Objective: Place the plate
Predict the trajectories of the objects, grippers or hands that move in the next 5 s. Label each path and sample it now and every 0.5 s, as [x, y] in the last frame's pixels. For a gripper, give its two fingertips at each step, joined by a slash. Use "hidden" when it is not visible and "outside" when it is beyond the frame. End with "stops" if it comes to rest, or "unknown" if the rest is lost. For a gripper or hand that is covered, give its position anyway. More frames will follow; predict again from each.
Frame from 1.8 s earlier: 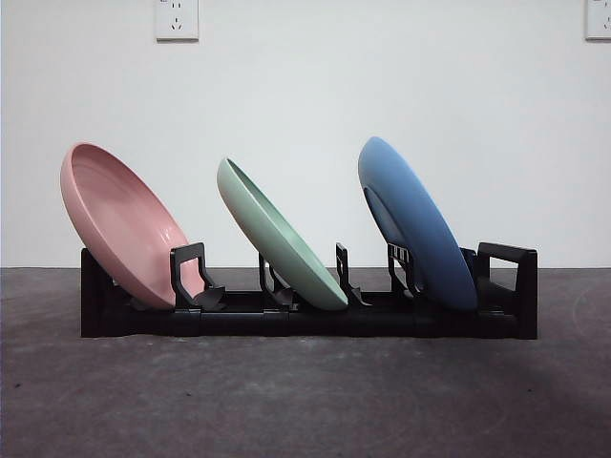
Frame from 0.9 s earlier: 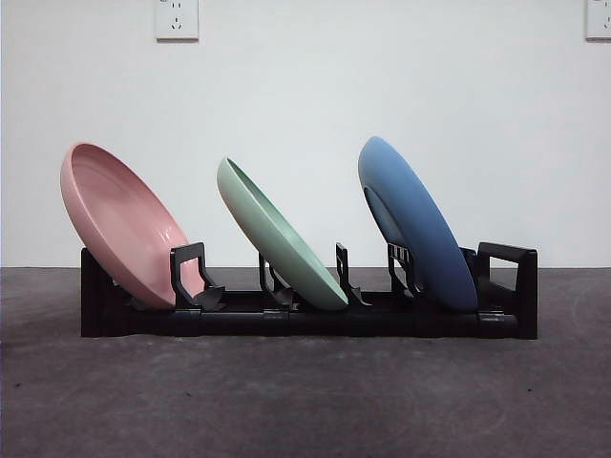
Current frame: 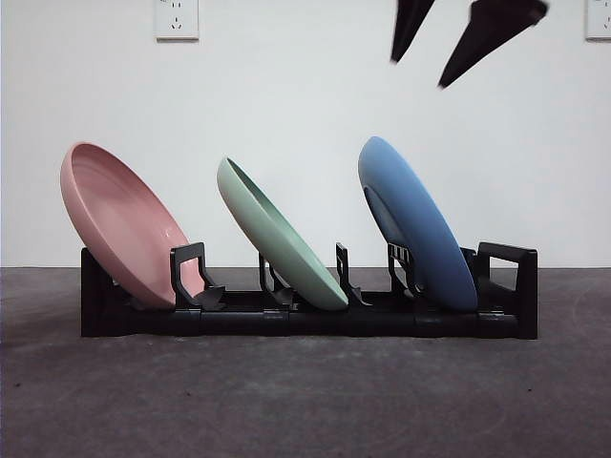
blue plate: [418, 224] [418, 224] [412, 211] [404, 117] [446, 136] [316, 270] [298, 364] [299, 374] [300, 381] stops
left gripper: outside outside outside outside outside outside outside outside outside [36, 135]/[104, 121] [63, 168]/[107, 163]
right gripper: [394, 62]/[441, 88] [353, 153]/[396, 158] [363, 155]/[378, 145] [358, 51]/[375, 41] [409, 86]/[426, 69] [323, 306]/[338, 283] [329, 412]/[338, 378] [393, 173]/[427, 178] [472, 18]/[516, 37] [532, 0]/[569, 8] [536, 0]/[573, 10]

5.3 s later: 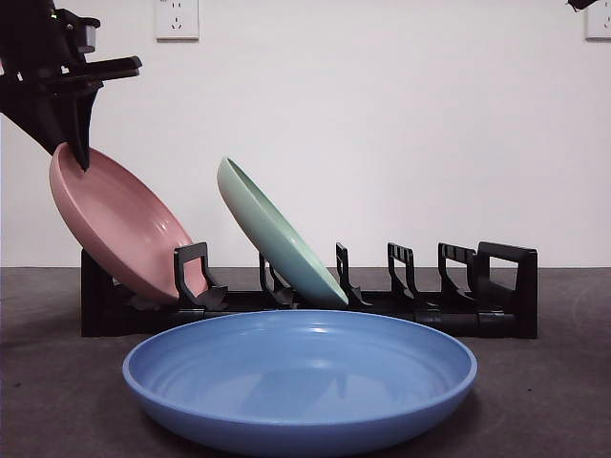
blue plate: [300, 381] [300, 381] [300, 381] [300, 381] [300, 381] [300, 381] [300, 381] [300, 381] [300, 381] [253, 376] [250, 384]
pink plate: [127, 223] [119, 126] [49, 106] [32, 70] [2, 81] [34, 166] [115, 242] [215, 299] [285, 348] [251, 337] [247, 345]
left gripper: [69, 170]/[86, 171] [44, 85]/[61, 91] outside outside outside outside outside [55, 282]/[80, 276] [123, 335]/[149, 332] [85, 357]/[181, 342] [75, 266]/[175, 260]

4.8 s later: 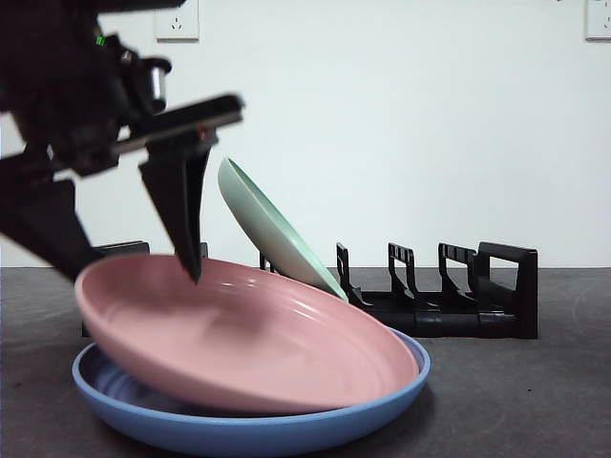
pink plate: [247, 335] [245, 362] stops
green plate: [281, 235] [281, 235] [281, 235] [281, 235] [281, 235] [278, 235] [274, 167] [300, 105] [246, 194] [205, 252] [226, 334]
left gripper: [98, 291]/[197, 281] [35, 221]/[137, 223] [0, 129]/[77, 136] outside outside outside outside outside outside outside outside
right gripper: outside outside [435, 0]/[482, 30] [253, 21]/[309, 48] [190, 114]/[250, 135] [204, 170]/[229, 169] [211, 106]/[227, 100] [225, 40]/[240, 32] [162, 159]/[185, 139] [114, 243]/[144, 219] [138, 341]/[166, 317]

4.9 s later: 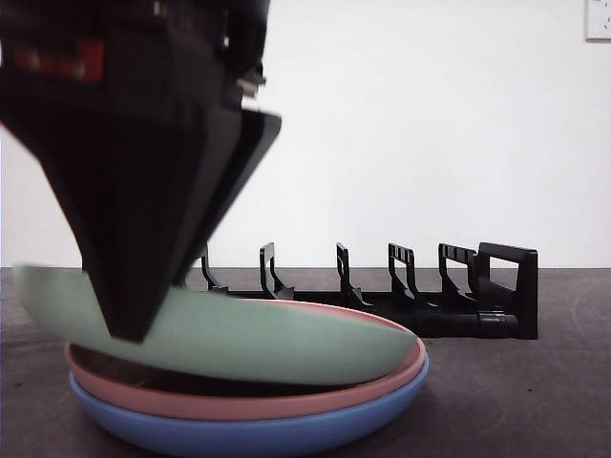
green plate: [217, 329] [248, 344] stops
right gripper: [129, 341]/[158, 315] [163, 337]/[191, 318] [269, 176]/[309, 172] [475, 93]/[518, 90] [571, 70]/[609, 67] [574, 66]/[609, 63] [574, 66]/[609, 63] [573, 66]/[609, 63] [574, 66]/[609, 63] [584, 52]/[609, 49] outside

